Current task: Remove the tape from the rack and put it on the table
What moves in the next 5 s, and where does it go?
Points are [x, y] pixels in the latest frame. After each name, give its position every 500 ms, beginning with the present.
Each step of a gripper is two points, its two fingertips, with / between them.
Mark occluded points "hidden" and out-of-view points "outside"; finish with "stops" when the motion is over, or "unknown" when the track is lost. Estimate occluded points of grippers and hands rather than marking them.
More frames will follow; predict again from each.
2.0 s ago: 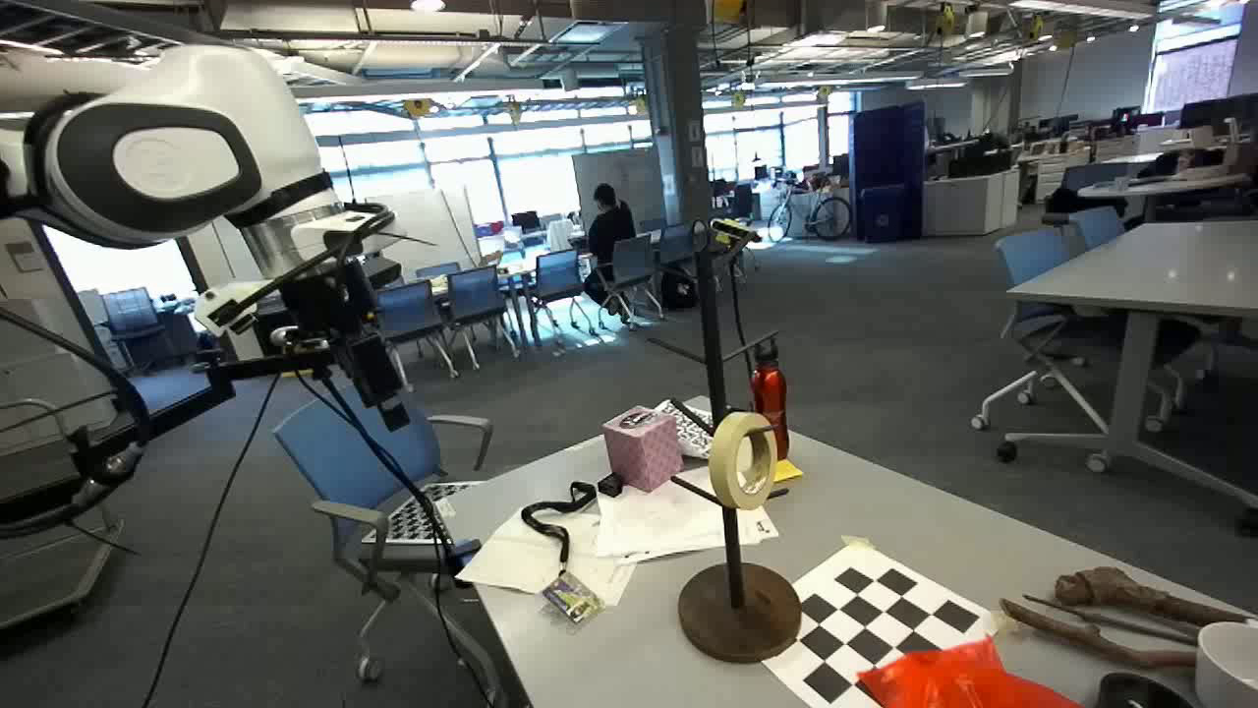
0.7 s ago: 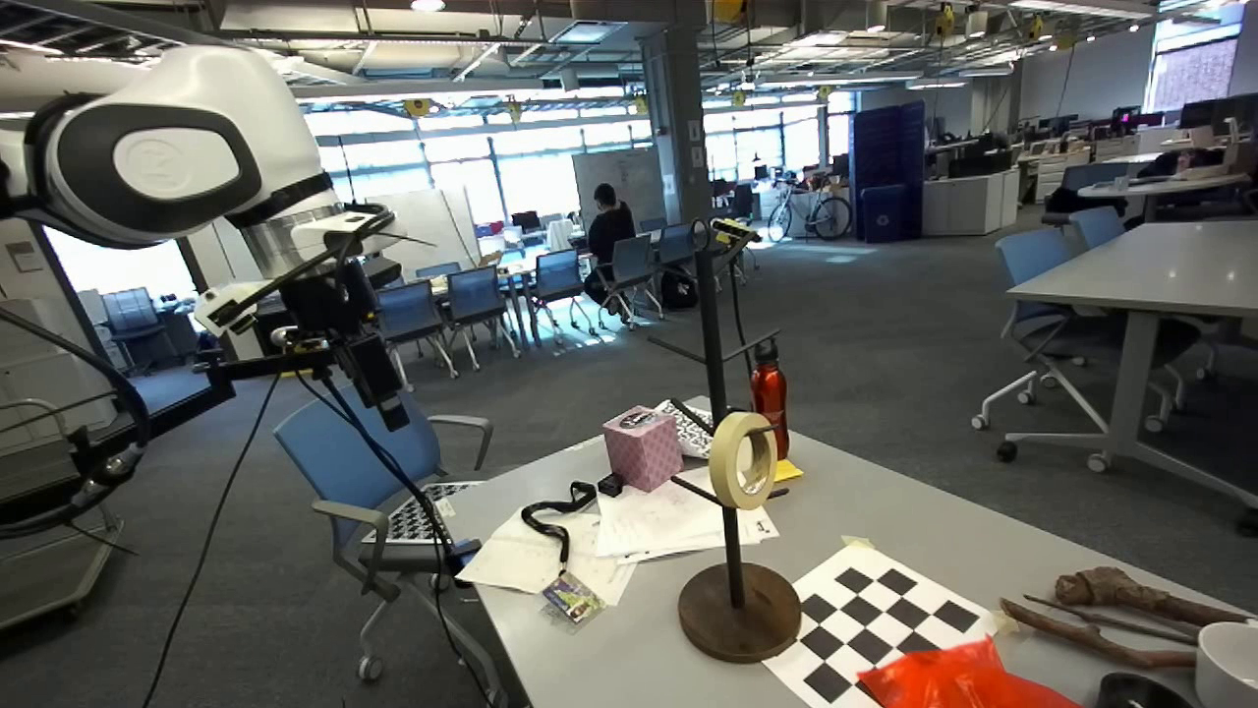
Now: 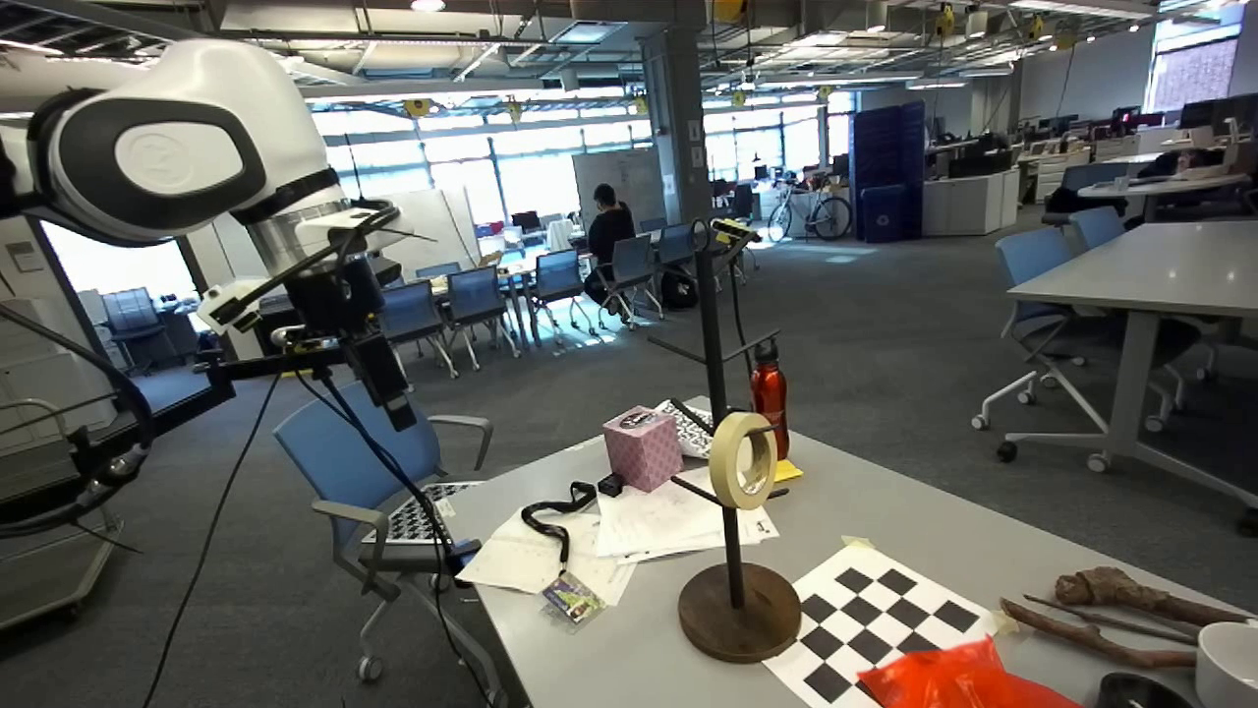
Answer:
gripper: [408, 423]/[388, 402] [446, 427]/[430, 403] [468, 419]/[453, 394] [481, 439]/[463, 415] [567, 464]/[527, 445] [615, 446]/[565, 434] [621, 454]/[571, 441] [673, 477]/[620, 460] [716, 476]/[659, 462] [731, 476]/[672, 465] [746, 468]/[686, 458]

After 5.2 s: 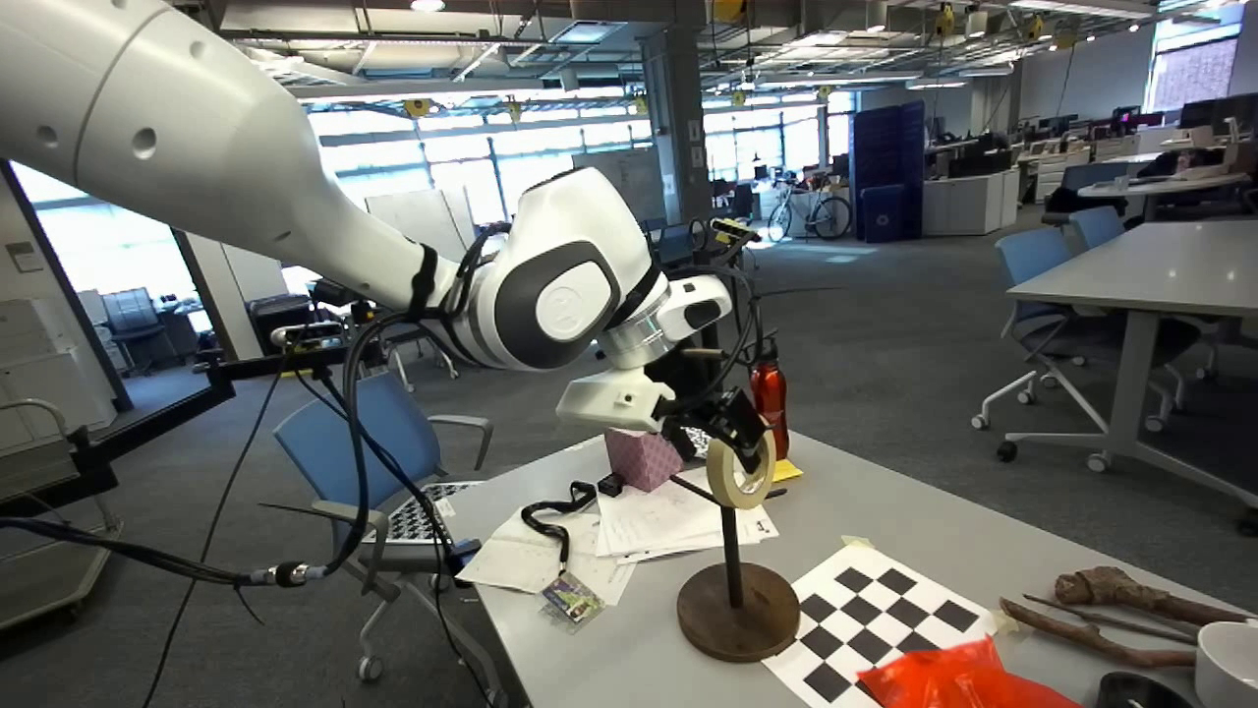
roll of masking tape: [741, 460] [742, 460] [753, 457] [766, 447] [788, 428] [811, 441] [812, 494] [788, 552] [754, 589] [719, 618] [710, 659]
gripper: [752, 467]/[693, 458] [754, 471]/[709, 464] [746, 474]/[727, 470] [753, 467]/[734, 463] [772, 442]/[752, 439] [803, 456]/[782, 454] [796, 513]/[776, 506] [759, 579]/[741, 566] [725, 608]/[711, 591] [685, 630]/[674, 611] [683, 688]/[666, 652]

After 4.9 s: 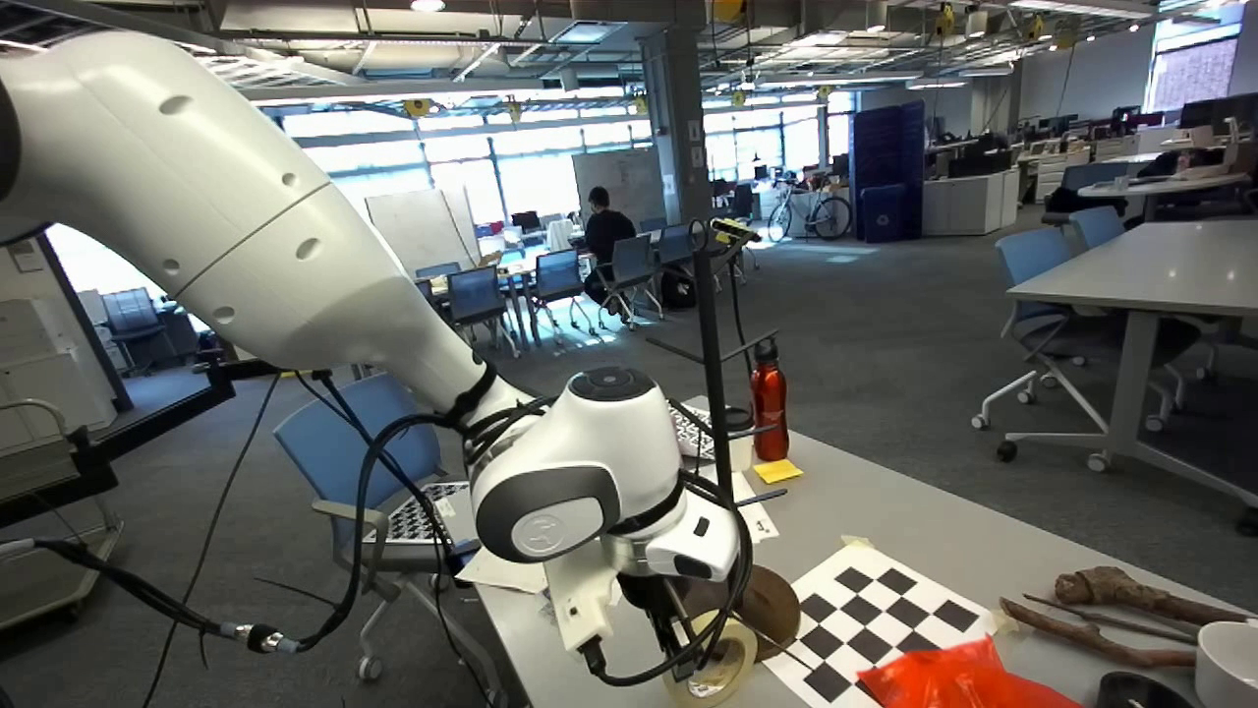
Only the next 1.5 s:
gripper: [681, 673]/[669, 648] outside/[662, 651] outside/[693, 644] [704, 631]/[666, 580]

